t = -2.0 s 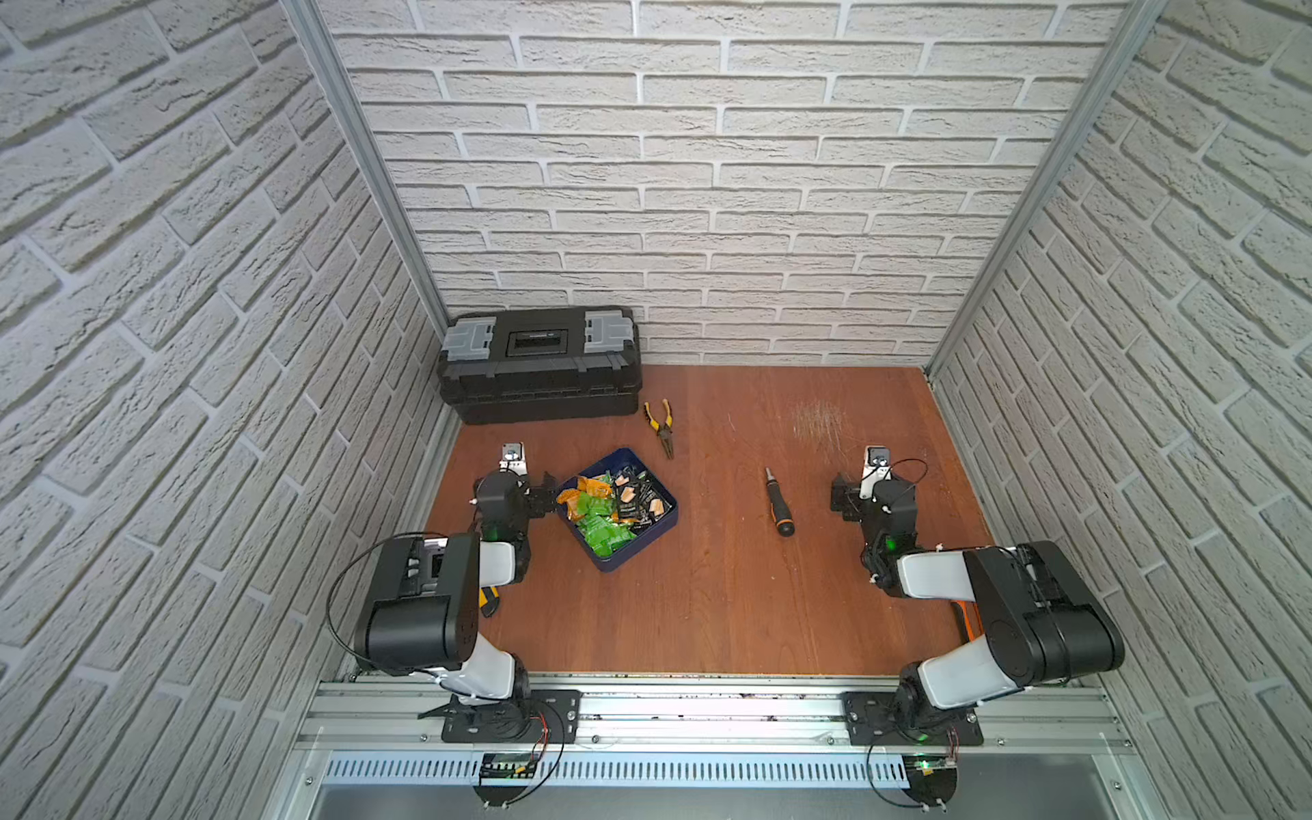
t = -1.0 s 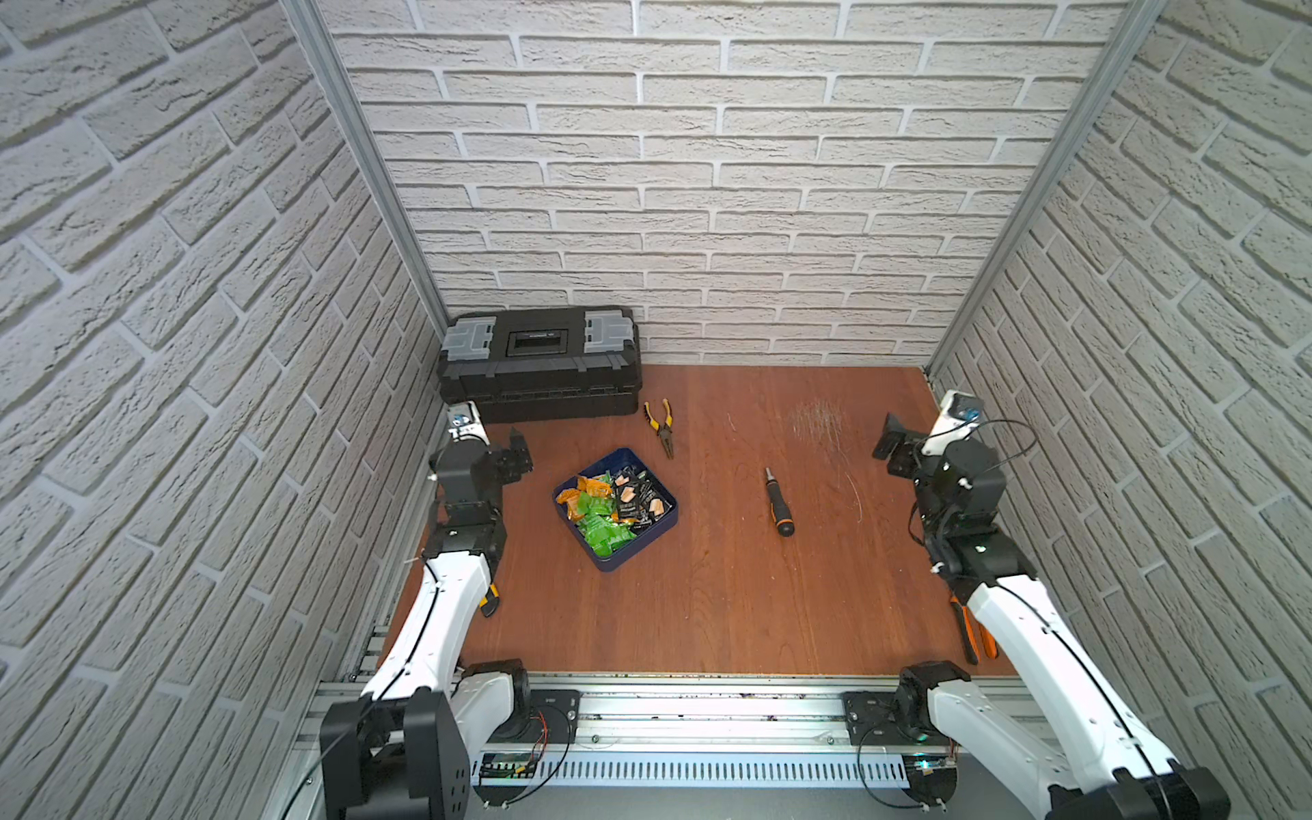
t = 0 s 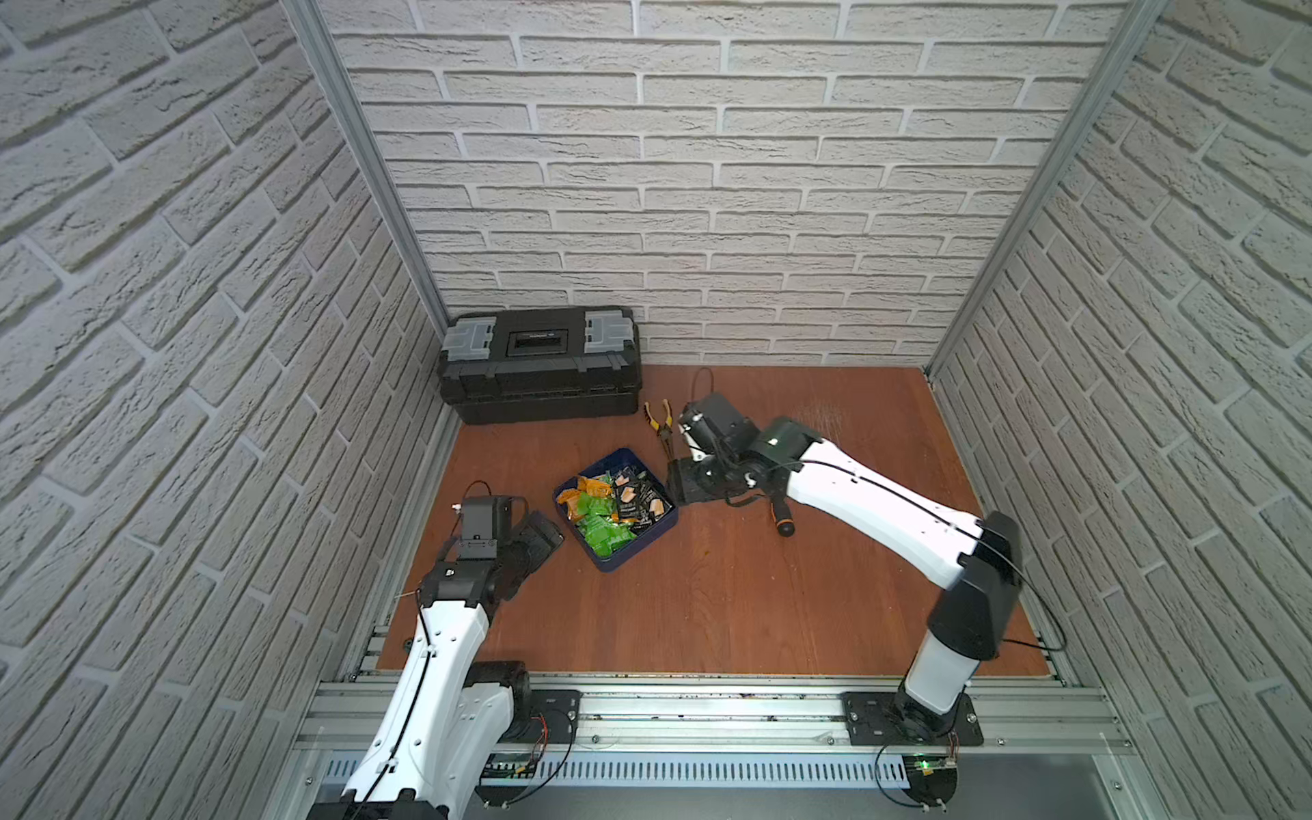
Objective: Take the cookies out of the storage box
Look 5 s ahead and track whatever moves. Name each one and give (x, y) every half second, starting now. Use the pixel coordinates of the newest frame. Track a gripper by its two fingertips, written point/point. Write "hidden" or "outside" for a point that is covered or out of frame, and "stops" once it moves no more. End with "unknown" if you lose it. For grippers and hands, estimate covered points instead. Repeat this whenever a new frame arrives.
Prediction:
robot's left gripper: (524, 566)/(557, 529) (528, 565)/(555, 529) (529, 565)/(556, 529) (531, 567)/(558, 531) (532, 568)/(559, 533) (535, 565)/(562, 531) (548, 560)/(574, 536) (555, 534)/(574, 521) (563, 520)/(572, 516) (559, 516)/(563, 515) (560, 505)/(570, 504)
robot's right gripper: (669, 488)/(703, 483) (614, 523)/(648, 510) (620, 518)/(652, 506) (624, 514)/(647, 504) (625, 511)/(642, 503) (616, 487)/(635, 480) (686, 480)/(706, 477) (707, 505)/(727, 503) (707, 505)/(726, 504) (709, 509)/(729, 508) (699, 523)/(718, 522)

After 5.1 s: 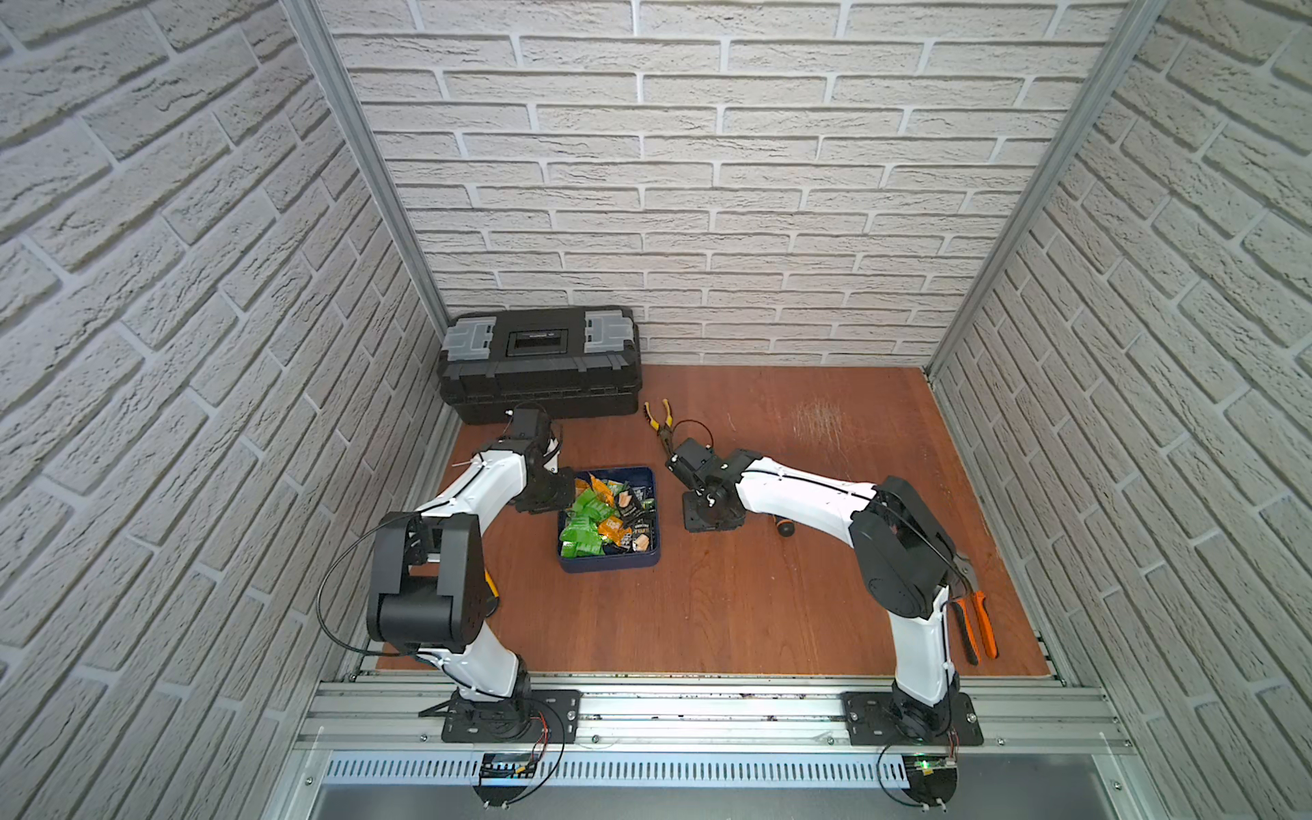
green cookie packet: (590, 508) (590, 508) (592, 509) (593, 510) (594, 510) (594, 510) (592, 510) (606, 490) (618, 472) (626, 465) (627, 465)
robot's left gripper: (557, 504)/(573, 501) (567, 487)/(590, 479) (574, 499)/(595, 489) (566, 515)/(585, 504) (566, 518)/(582, 505) (573, 506)/(579, 500) (570, 497)/(571, 496) (582, 480)/(583, 480) (611, 458)/(612, 458) stops
robot's right gripper: (695, 522)/(713, 521) (679, 520)/(705, 519) (669, 500)/(699, 498) (653, 496)/(681, 493) (663, 506)/(690, 503) (667, 506)/(695, 503) (672, 504)/(699, 501) (656, 500)/(687, 494) (627, 500)/(659, 492) (615, 480)/(641, 474) (620, 476)/(644, 471)

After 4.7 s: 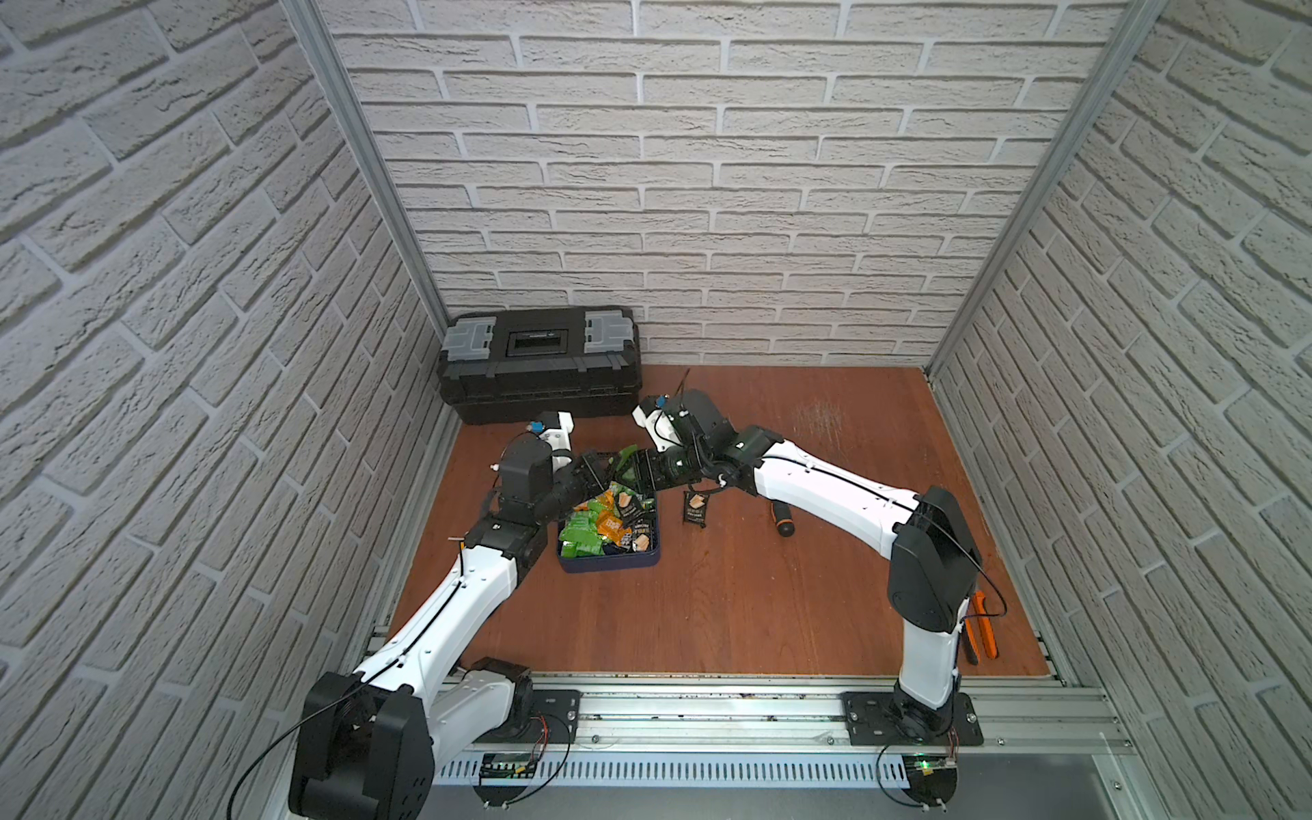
green cookie packet: (627, 465) (627, 465) (627, 469) (635, 481) (642, 491) (642, 494) (642, 494) (662, 478) (676, 471) (693, 496) (724, 490)
robot's left gripper: (619, 457)/(620, 457) (620, 457)/(621, 456) (621, 458)/(621, 457) (615, 463)/(616, 462) (609, 502)/(637, 485) (627, 496)/(643, 486) (633, 489)/(634, 489) (654, 479)/(655, 478) (672, 480)/(673, 480) (682, 494)/(683, 494) (715, 487)/(716, 487)
robot's right gripper: (617, 479)/(641, 474) (622, 476)/(643, 471) (626, 479)/(638, 477) (639, 489)/(658, 486) (661, 491)/(685, 489) (678, 489)/(703, 489) (679, 488)/(704, 487) (664, 495)/(695, 481) (667, 503)/(695, 486) (711, 497)/(746, 501) (757, 490)/(789, 510)

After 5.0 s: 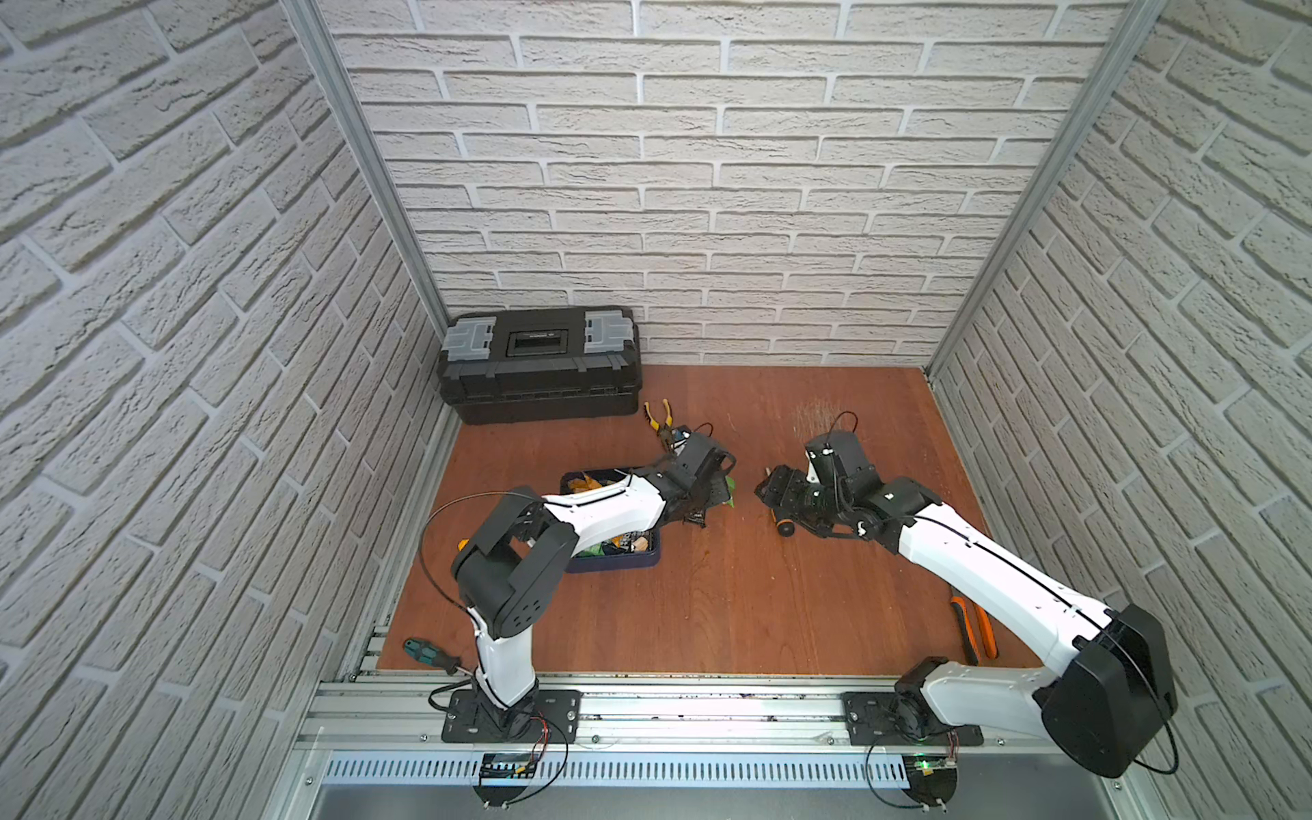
orange cookie packet: hidden hidden hidden hidden hidden (601, 498) (601, 499) (602, 502) (603, 502) (606, 483) (700, 482)
black-handled screwdriver: (779, 502) (779, 502) (779, 502) (779, 502) (792, 502) (820, 503) stops
robot's left gripper: (715, 487)/(716, 487) (717, 505)/(719, 504) (696, 508)/(725, 491) (608, 489)/(636, 471) (566, 514)/(591, 495) (561, 520)/(585, 501) (572, 511)/(600, 489) (592, 491)/(609, 477) (596, 493)/(603, 487) (594, 466)/(602, 460) (699, 468)/(705, 463)
robot's right gripper: (757, 490)/(789, 510) (766, 493)/(798, 514) (767, 498)/(799, 514) (761, 502)/(792, 499) (775, 511)/(795, 509) (823, 510)/(841, 511) (782, 484)/(818, 486) (718, 502)/(751, 504) (712, 504)/(745, 506) (697, 493)/(727, 497) (721, 481)/(750, 489)

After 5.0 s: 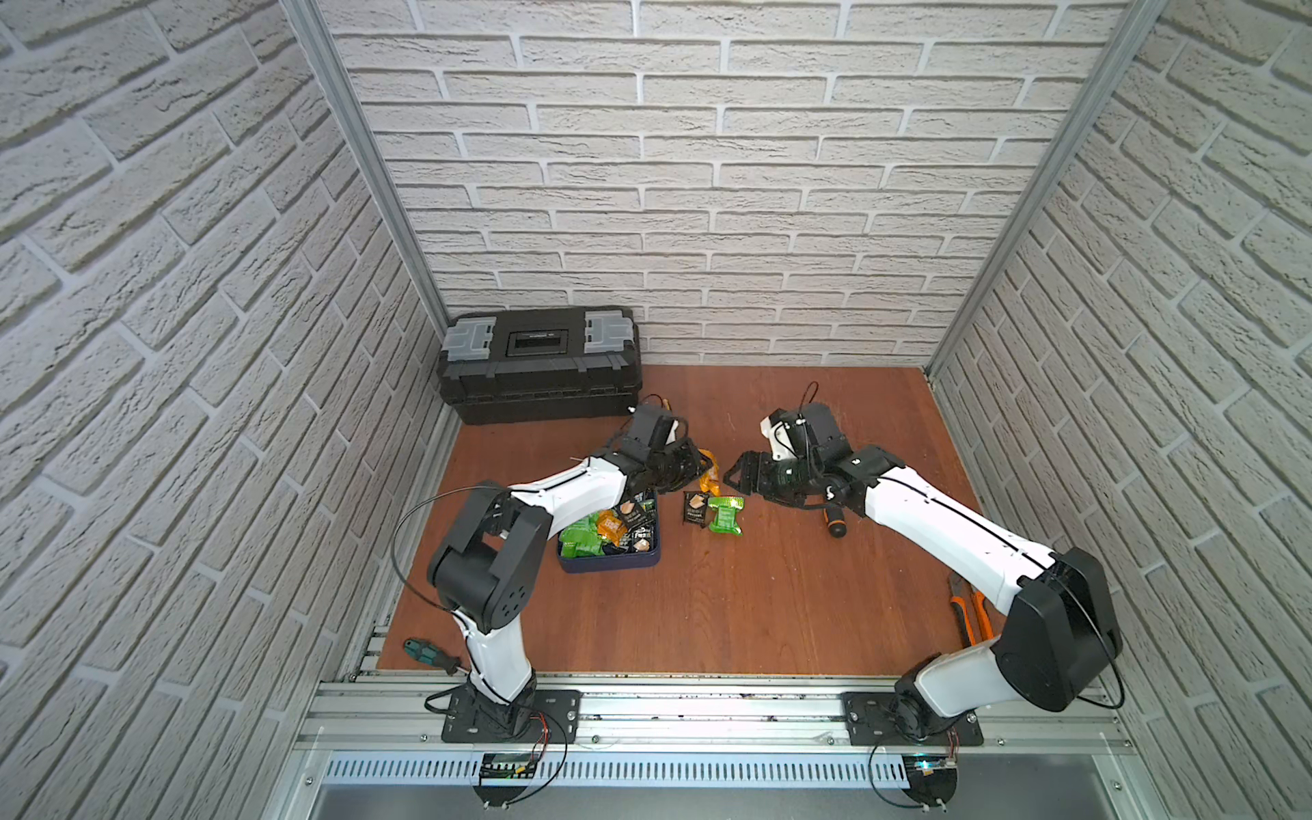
orange cookie packet: (707, 482) (720, 467) (720, 464) (720, 460) (747, 485) (763, 510) (767, 523) stops
robot's left gripper: (704, 468)/(711, 464) (720, 468)/(727, 463) (720, 462)/(727, 457) (718, 463)/(724, 457) (688, 471)/(717, 447) (576, 492)/(605, 474) (528, 533)/(561, 508) (548, 553)/(570, 526) (571, 546)/(590, 522) (536, 553)/(556, 525) (537, 558)/(557, 529)
robot's right gripper: (723, 481)/(752, 489) (716, 478)/(743, 484) (712, 477)/(735, 481) (713, 475)/(727, 477) (741, 496)/(756, 497) (764, 528)/(779, 529) (754, 518)/(785, 517) (652, 514)/(683, 502) (647, 527)/(675, 513) (623, 521)/(647, 497) (614, 517)/(636, 492)

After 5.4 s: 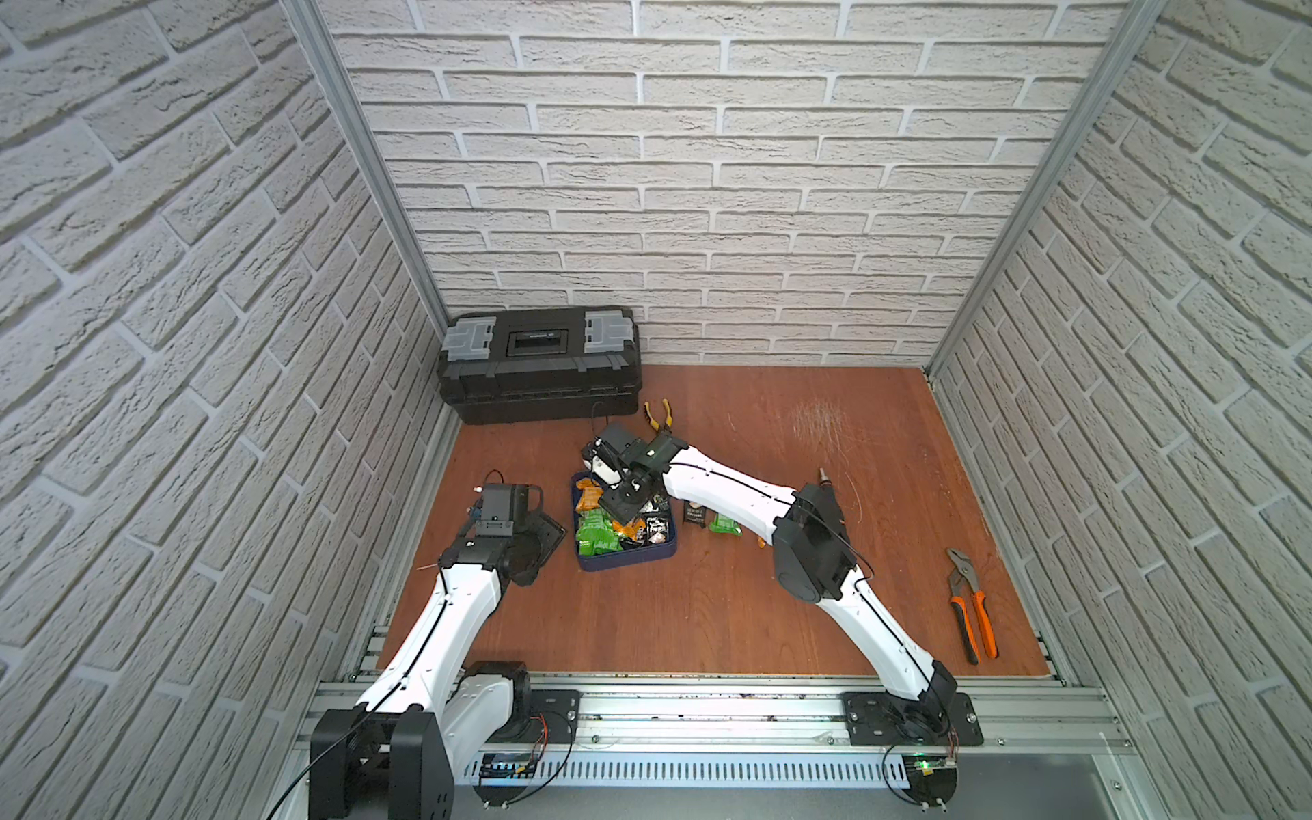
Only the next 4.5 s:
black cookie packet: hidden hidden (638, 486) (742, 499) (804, 526) (797, 527) (796, 529) (794, 526) (793, 525) hidden
robot's left gripper: (540, 558)/(559, 530) (540, 558)/(559, 530) (540, 556)/(559, 529) (548, 533)/(571, 510) (555, 530)/(581, 510) (558, 533)/(584, 513) (558, 534)/(584, 514) (558, 533)/(583, 513) (561, 536)/(581, 520) (558, 534)/(572, 517)
robot's right gripper: (614, 511)/(634, 489) (626, 499)/(633, 492) (624, 482)/(629, 478) (744, 498)/(752, 499) (794, 534)/(800, 537) (784, 532)/(796, 537) (799, 533)/(811, 536) (794, 527)/(804, 529) (717, 493)/(733, 491) (623, 512)/(639, 500)

